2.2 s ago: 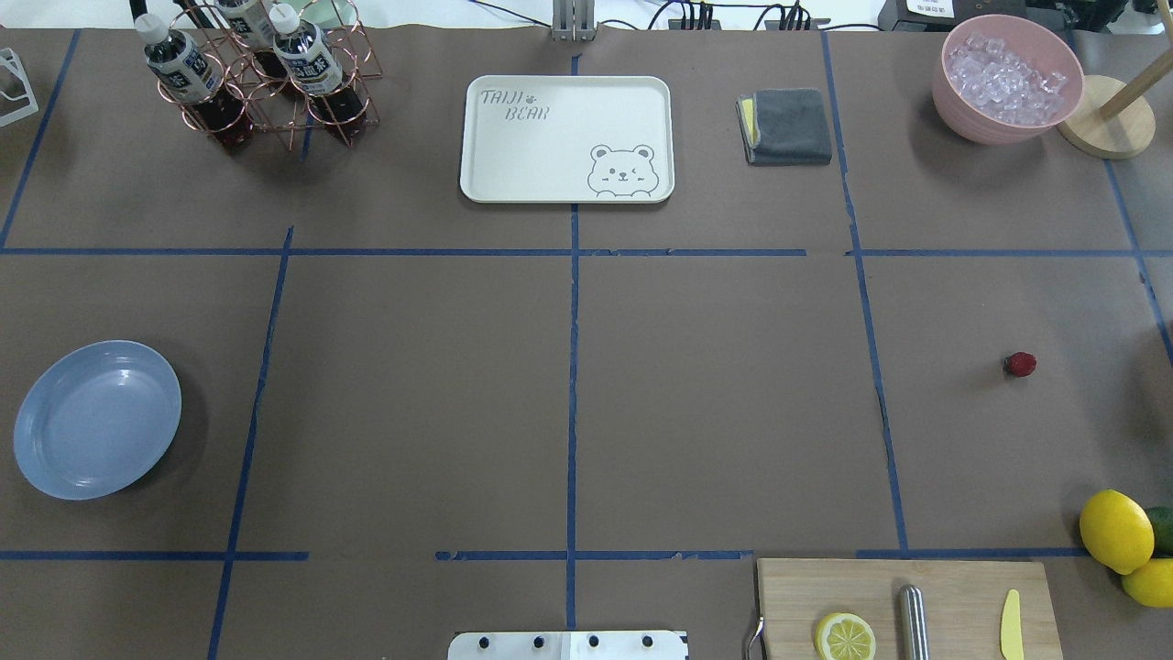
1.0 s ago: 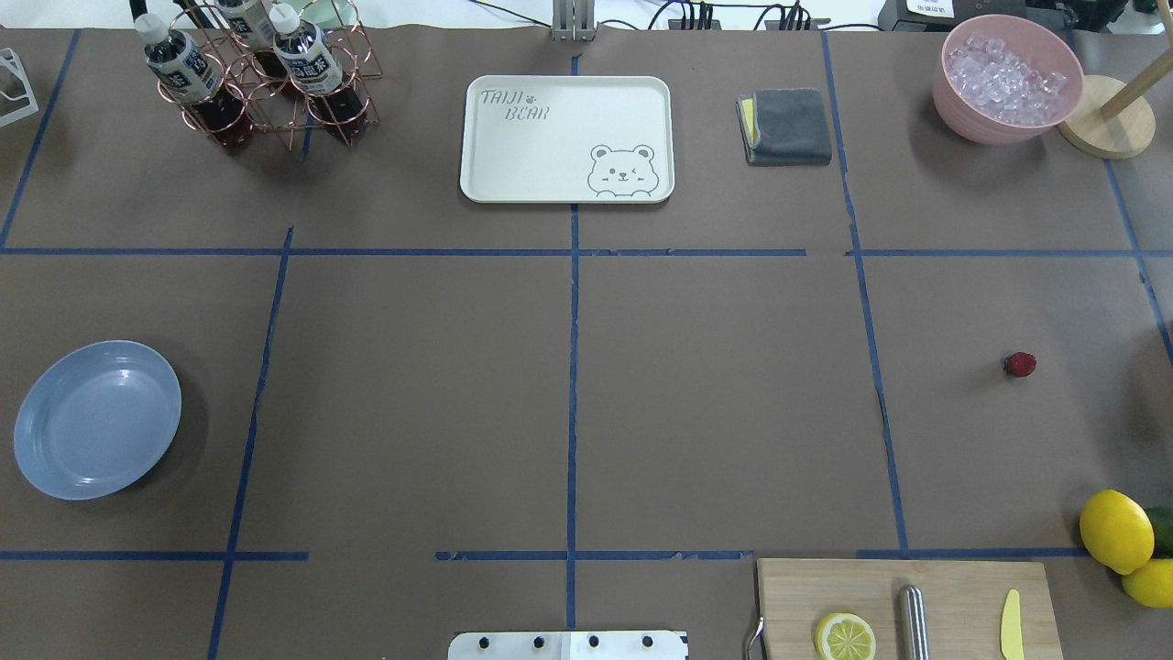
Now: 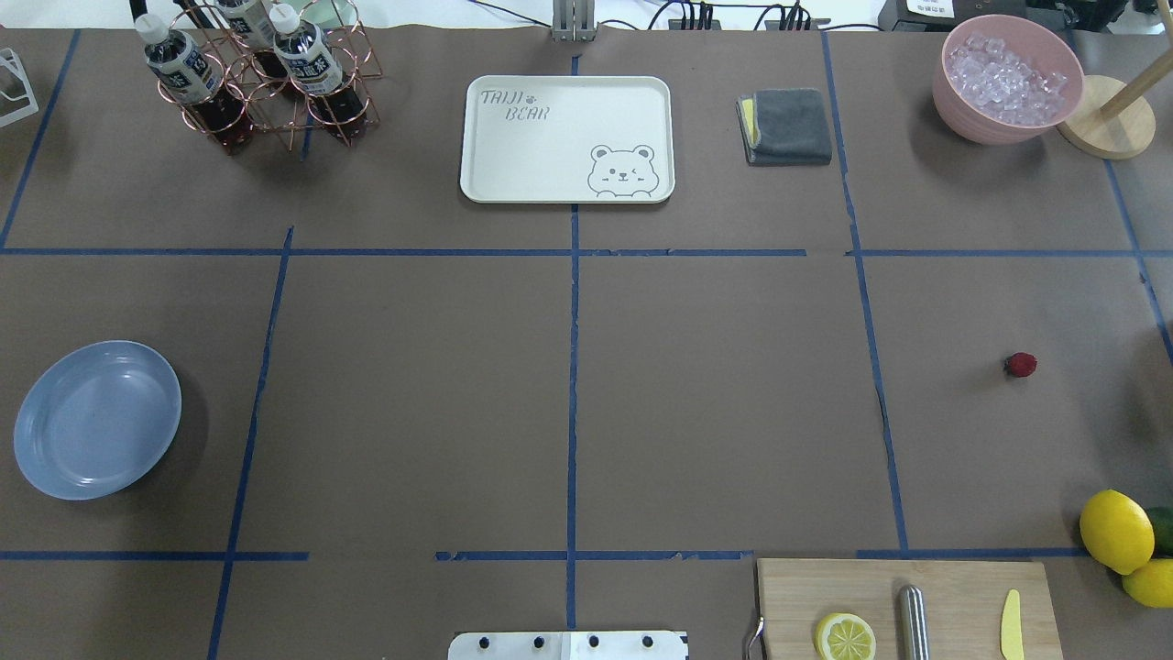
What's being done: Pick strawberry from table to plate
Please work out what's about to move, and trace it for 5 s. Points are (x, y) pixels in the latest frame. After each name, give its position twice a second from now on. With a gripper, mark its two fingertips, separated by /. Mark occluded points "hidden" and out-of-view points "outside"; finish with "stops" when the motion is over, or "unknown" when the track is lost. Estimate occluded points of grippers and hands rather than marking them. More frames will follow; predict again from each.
blue plate: (97, 420) (97, 420) (97, 420) (97, 420) (118, 413) (184, 370) (300, 317) (504, 293) (566, 338) (570, 355) (574, 369)
robot's left gripper: outside outside/(8, 349) (30, 377)/(59, 382) (40, 392)/(65, 397) (62, 401)/(64, 402) (95, 381)/(97, 382) (220, 298)/(222, 298) (425, 292)/(428, 292) (490, 338)/(493, 337) (496, 357)/(499, 356) (500, 366)/(503, 366)

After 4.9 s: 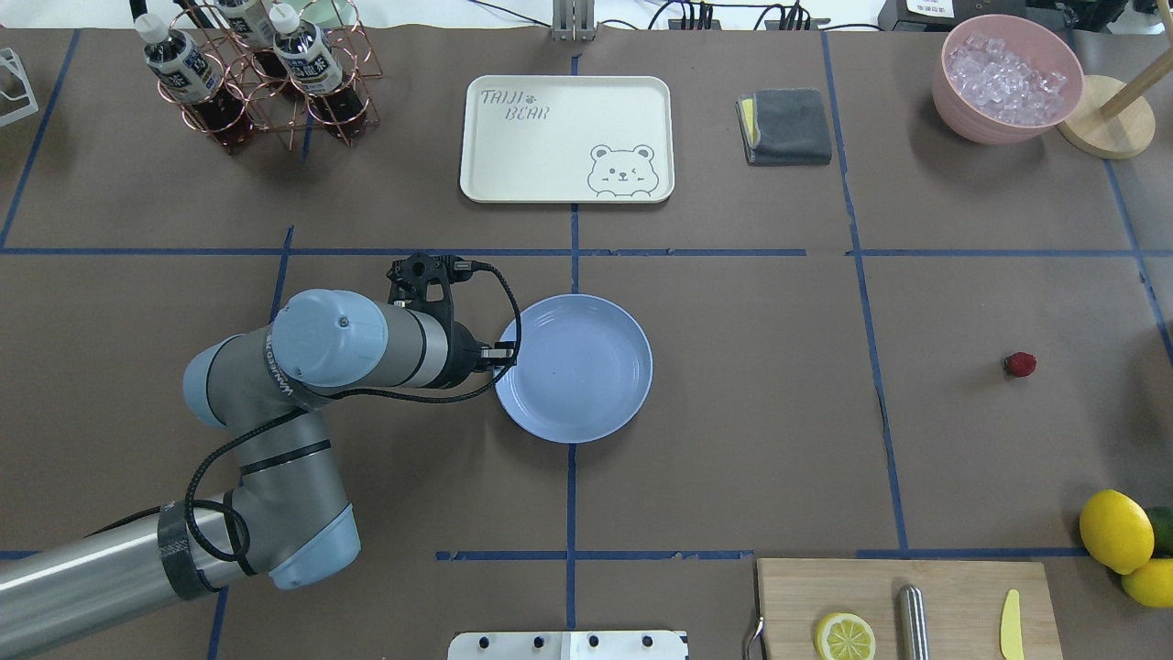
robot's left gripper: (500, 366)/(502, 366) (493, 367)/(511, 366) (414, 306)/(474, 312) (151, 176)/(214, 210) outside outside outside stops
robot's right gripper: outside outside outside outside outside (1148, 269)/outside (1046, 329)/(1111, 315) (1001, 365)/(1062, 352) (992, 363)/(1044, 351) stops

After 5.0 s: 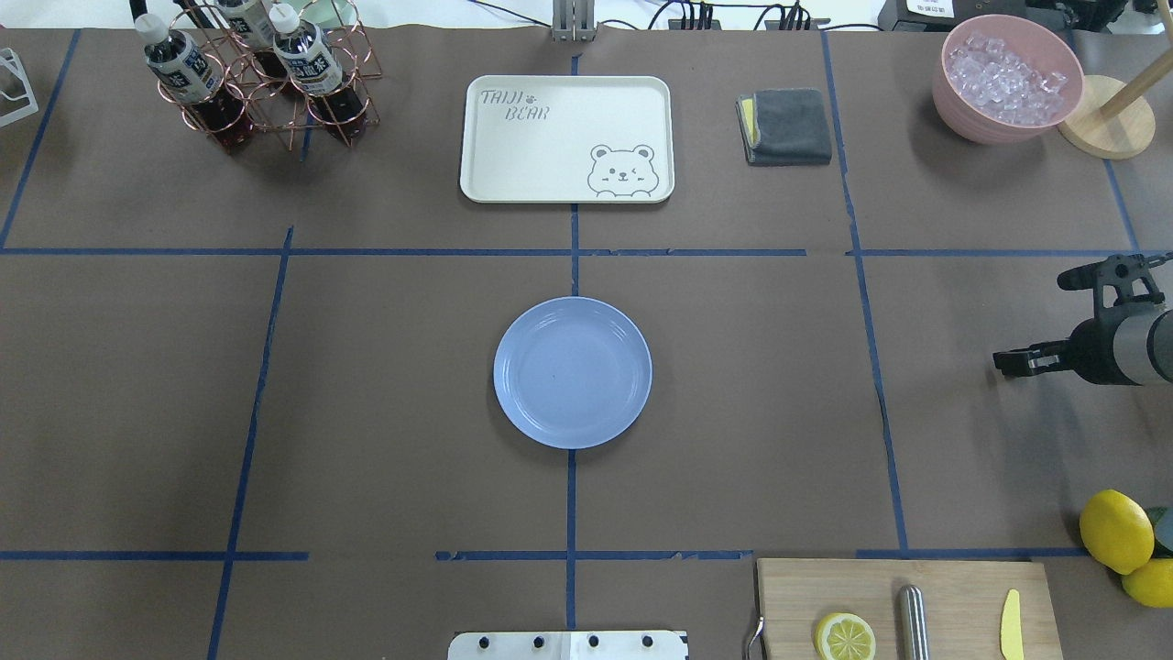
red strawberry: hidden hidden (962, 339) (760, 326) (588, 337) hidden hidden hidden hidden hidden (574, 378)
robot's right gripper: (996, 360)/(1039, 351) (1000, 359)/(1022, 354) (940, 332)/(962, 328) (734, 314)/(758, 314) (575, 328)/(599, 330) (554, 349)/(577, 351) (552, 353)/(574, 354) (560, 360)/(583, 362) (559, 371)/(581, 372) (561, 370)/(584, 371) (553, 322)/(620, 325)

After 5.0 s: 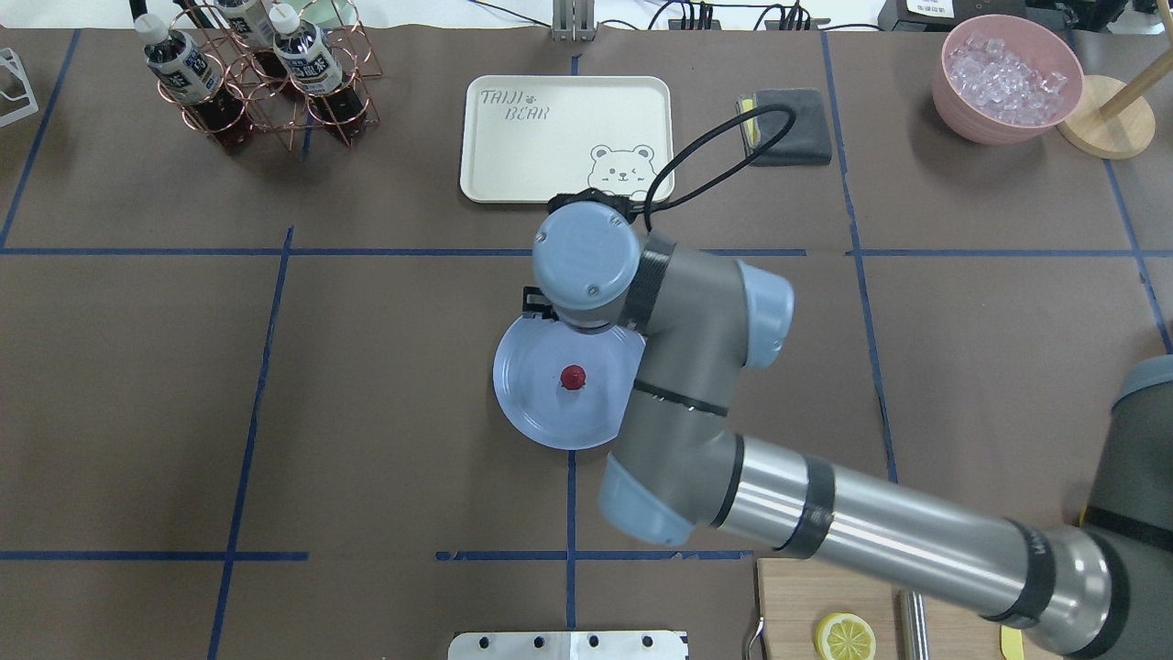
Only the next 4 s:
robot's right gripper: (560, 314)/(628, 317) (765, 203)/(836, 191) (1091, 163)/(1163, 138) outside outside stops

